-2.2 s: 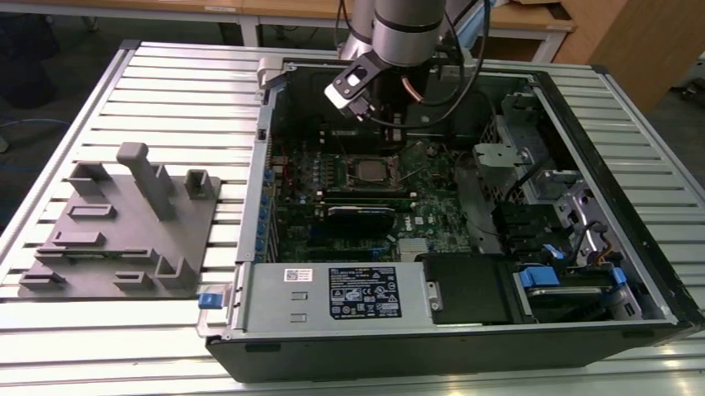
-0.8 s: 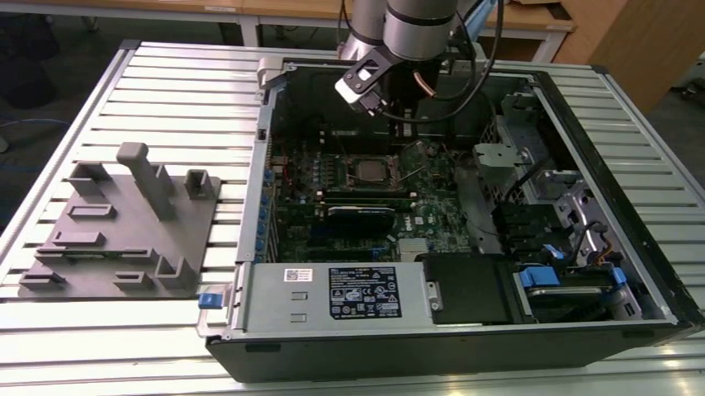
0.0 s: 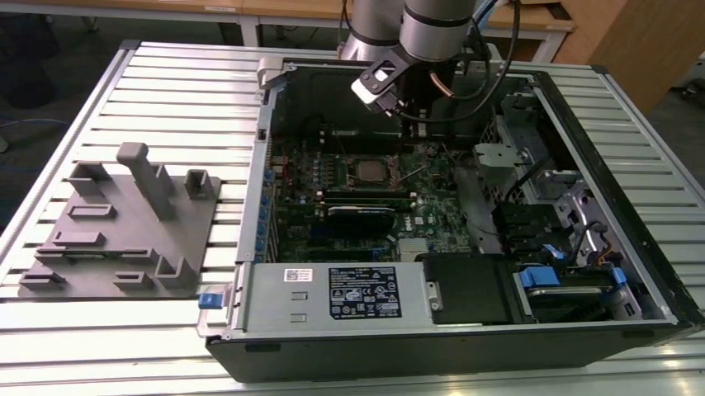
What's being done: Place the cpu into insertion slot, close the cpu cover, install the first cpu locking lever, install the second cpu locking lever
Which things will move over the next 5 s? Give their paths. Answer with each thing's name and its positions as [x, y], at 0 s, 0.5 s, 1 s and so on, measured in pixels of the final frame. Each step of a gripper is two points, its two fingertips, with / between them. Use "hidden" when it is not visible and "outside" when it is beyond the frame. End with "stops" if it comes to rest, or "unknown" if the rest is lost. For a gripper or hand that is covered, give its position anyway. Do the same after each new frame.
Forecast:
gripper: [404, 157]/[404, 157] [404, 156]/[404, 156] [405, 155]/[405, 155] [412, 156]/[412, 155] [414, 155]/[414, 155] [414, 154]/[414, 154] [421, 154]/[421, 154] [429, 154]/[429, 154] stops

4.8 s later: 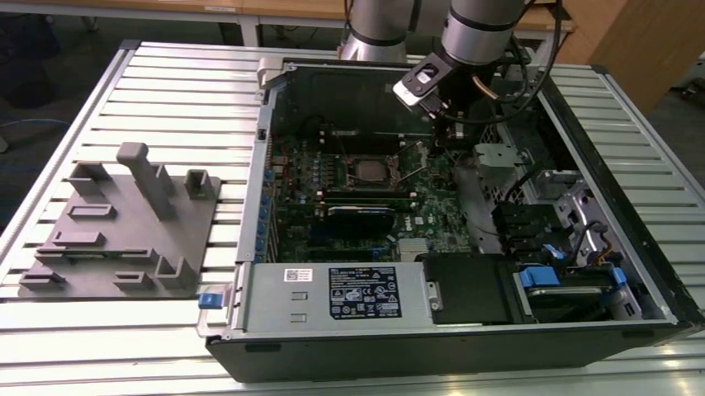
metal CPU socket cover: [411, 161] [409, 159] [403, 157] [393, 155] [386, 157] [381, 161] [376, 166] [371, 171] stops
gripper: [433, 158]/[433, 157] [430, 158]/[430, 158] [420, 158]/[420, 158] [409, 158]/[409, 158] [400, 158]/[400, 158] [394, 158]/[394, 158] [387, 158]/[387, 158] [387, 158]/[387, 158] [386, 158]/[386, 158] [382, 160]/[382, 160] [381, 161]/[381, 161]

